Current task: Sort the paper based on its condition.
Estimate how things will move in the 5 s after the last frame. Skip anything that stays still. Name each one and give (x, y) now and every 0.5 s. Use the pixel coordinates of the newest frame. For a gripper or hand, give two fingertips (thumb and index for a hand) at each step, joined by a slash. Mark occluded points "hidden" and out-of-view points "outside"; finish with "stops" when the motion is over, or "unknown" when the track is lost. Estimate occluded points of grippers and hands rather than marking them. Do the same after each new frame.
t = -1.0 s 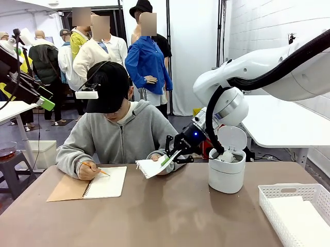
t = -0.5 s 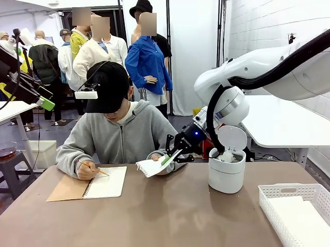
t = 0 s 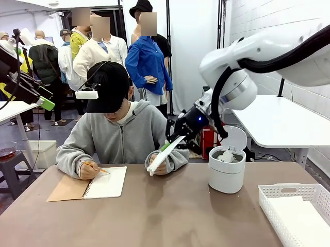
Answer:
white torn-out notebook sheet: (165, 154) (183, 128) (217, 116) (261, 136) (286, 161) (291, 170) (291, 169) (298, 175) (300, 184) (298, 195) (295, 205)
hand on the left: (100, 169)/(98, 170) (100, 169)/(101, 175) (100, 169)/(101, 175) (101, 169)/(102, 175) (101, 169)/(102, 175) (101, 169)/(102, 175) (101, 169)/(102, 175) (101, 169)/(102, 174) (99, 168)/(100, 173) (96, 167)/(96, 172) (92, 166)/(91, 170)
robot's right gripper: (162, 151)/(162, 151) (180, 126)/(179, 126) (214, 117)/(214, 117) (257, 126)/(257, 126) (288, 160)/(288, 160) (290, 170)/(290, 170) (289, 168)/(289, 168) (297, 171)/(297, 171) (302, 185)/(302, 185) (300, 195)/(300, 195) (294, 203)/(294, 203)

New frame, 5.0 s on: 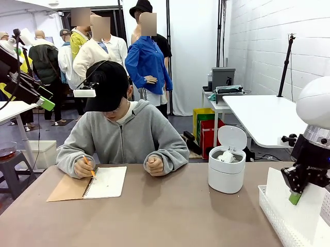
white torn-out notebook sheet: (295, 205) (300, 213) (303, 219) (299, 223) stops
orange pencil: (89, 167) (82, 167) (81, 167) (88, 166) (92, 173) stops
hand on the left: (92, 166)/(91, 170) (85, 163)/(87, 169) (82, 163)/(87, 170) (90, 167)/(96, 172) (95, 174)/(98, 179) stops
hand on the right: (150, 161)/(148, 164) (132, 171)/(131, 175) (119, 181)/(117, 188) (119, 184)/(115, 191) stops
robot's right gripper: (294, 203)/(294, 203) (300, 208)/(294, 207) (316, 201)/(293, 198) (329, 185)/(298, 183) outside/(302, 182) (329, 181)/(301, 182) (286, 164)/(269, 169) (242, 120)/(228, 124) (218, 88)/(203, 93) (215, 84)/(198, 91) (215, 84)/(197, 90)

